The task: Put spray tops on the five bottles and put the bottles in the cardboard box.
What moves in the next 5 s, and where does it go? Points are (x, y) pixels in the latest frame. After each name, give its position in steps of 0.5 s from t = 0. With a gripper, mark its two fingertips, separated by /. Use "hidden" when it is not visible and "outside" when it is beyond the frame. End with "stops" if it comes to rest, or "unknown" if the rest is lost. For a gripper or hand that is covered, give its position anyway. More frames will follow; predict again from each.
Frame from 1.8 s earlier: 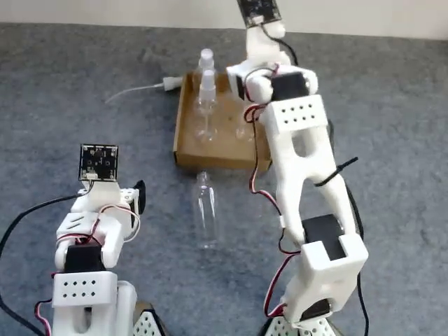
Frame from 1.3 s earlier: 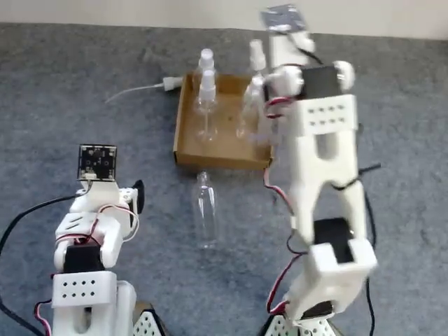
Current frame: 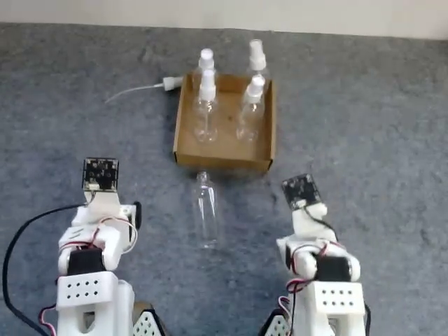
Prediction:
white spray top with tube: (165, 85) (165, 85) (165, 85) (165, 85) (165, 85) (162, 135) (156, 220) (155, 238) stops
left gripper: (119, 203)/(138, 202) (106, 185)/(126, 181) (105, 182)/(125, 178) (109, 193)/(128, 190) (113, 204)/(131, 202) (114, 208)/(132, 207) stops
right gripper: (286, 242)/(308, 232) (286, 223)/(307, 214) (286, 239)/(307, 228) stops

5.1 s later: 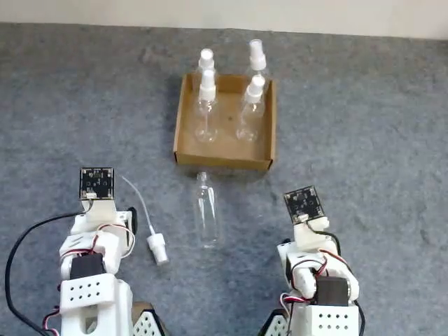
clear plastic bottle: (206, 211) (206, 211) (206, 211) (206, 211) (206, 211) (206, 211) (207, 211) (219, 212) (231, 221) (298, 240) (318, 245)
left gripper: (114, 208)/(132, 207) (114, 208)/(132, 207) (114, 208)/(132, 207) (114, 208)/(132, 207) (114, 208)/(132, 207) (114, 208)/(132, 207) (114, 208)/(132, 207) (114, 208)/(132, 208) (110, 209)/(127, 213) (99, 199)/(121, 226) (129, 211)/(133, 245)
right gripper: (286, 239)/(307, 228) (286, 239)/(307, 228) (286, 239)/(307, 228) (291, 224)/(313, 216) (300, 203)/(321, 198) (258, 214)/(291, 200) (198, 209)/(231, 193) (201, 214)/(230, 203) (218, 218)/(242, 210) (280, 237)/(306, 228) (301, 243)/(326, 234)

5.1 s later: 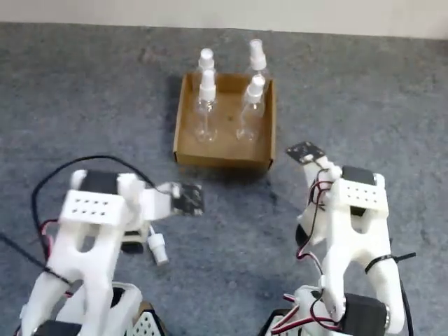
white spray top with tube: (155, 238) (155, 238) hidden hidden (123, 176) (125, 171) (126, 166) (108, 150) (87, 138) (98, 136) (114, 135)
clear plastic bottle: (320, 245) (320, 245) (320, 245) (320, 245) (320, 245) (317, 243) (315, 242) (268, 231) (211, 226) (198, 226) (198, 226)
left gripper: (134, 213)/(135, 248) (151, 228)/(147, 257) (158, 237)/(155, 248) (133, 204)/(142, 211) (121, 164)/(135, 167) (122, 161)/(136, 163) (122, 157)/(136, 160) (99, 135)/(116, 134) (66, 115)/(87, 105) (75, 112)/(96, 102) (94, 112)/(113, 102)
right gripper: (302, 244)/(328, 234) (302, 244)/(327, 234) (302, 244)/(327, 234) (302, 244)/(327, 234) (302, 244)/(327, 234) (297, 239)/(324, 230) (293, 235)/(321, 226) (240, 221)/(269, 208) (175, 214)/(203, 196) (162, 216)/(189, 196) (162, 217)/(189, 197)

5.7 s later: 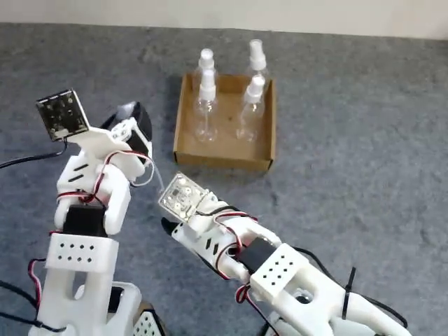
white spray top with tube: (137, 132) (163, 152) (180, 156) (180, 153) (176, 150) (172, 147) (172, 145) (175, 143) (165, 162) (181, 160) (183, 129)
clear plastic bottle: (197, 226) (205, 209) (209, 205) (208, 205) (206, 202) (204, 199) (205, 197) (206, 196) (202, 213) (203, 207) (204, 171)
left gripper: (120, 111)/(138, 102) (146, 135)/(167, 130) (164, 143)/(185, 142) (165, 144)/(188, 144) (162, 147)/(188, 147) (159, 149)/(187, 150) (132, 142)/(158, 140) (89, 130)/(109, 121) (122, 122)/(138, 116) (146, 150)/(165, 148) (112, 165)/(142, 162)
right gripper: (162, 218)/(189, 198) (174, 202)/(200, 180) (180, 199)/(205, 173) (181, 200)/(204, 170) (179, 198)/(202, 166) (177, 196)/(200, 162) (179, 194)/(203, 163) (183, 193)/(211, 167) (174, 212)/(199, 182) (176, 205)/(202, 177) (180, 169)/(209, 146)

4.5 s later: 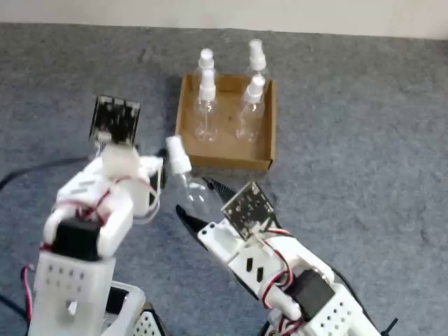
white spray top with tube: (181, 160) (183, 129) (161, 89) (168, 83) (165, 96) (182, 106) (202, 113) (208, 92) (204, 76) (200, 90) (201, 98)
clear plastic bottle: (203, 207) (204, 171) (180, 130) (190, 135) (189, 145) (195, 151) (204, 153) (207, 132) (204, 115) (203, 126) (204, 131)
left gripper: (146, 150)/(165, 148) (112, 165)/(142, 162) (146, 179)/(199, 195) (158, 172)/(208, 201) (156, 168)/(204, 199) (156, 166)/(204, 196) (146, 165)/(196, 187) (120, 163)/(164, 172) (102, 162)/(138, 161) stops
right gripper: (176, 205)/(202, 177) (180, 169)/(209, 146) (154, 125)/(186, 108) (163, 132)/(198, 115) (163, 143)/(196, 124) (170, 148)/(203, 130) (183, 148)/(217, 131) (187, 125)/(221, 110) (185, 107)/(217, 93) (185, 118)/(214, 103) (186, 123)/(215, 107)

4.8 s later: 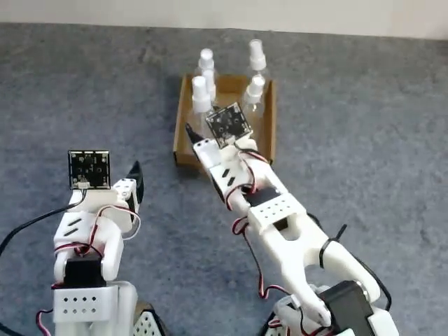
white spray top with tube: (202, 99) (201, 97) (200, 94) (199, 97) (200, 100) (201, 101) (203, 108) (207, 114) (211, 121) (210, 119) (209, 116)
clear plastic bottle: (204, 132) (204, 130) (204, 129) (204, 131) (205, 133) (205, 133) (206, 138) (209, 141) stops
right gripper: (186, 124)/(215, 107) (186, 122)/(214, 106) (186, 120)/(214, 104) (186, 123)/(214, 106) (186, 125)/(214, 109) (188, 126)/(215, 109) (190, 132)/(218, 116) (193, 140)/(223, 121) (195, 147)/(229, 126) (197, 155)/(232, 132) (199, 160)/(234, 135)

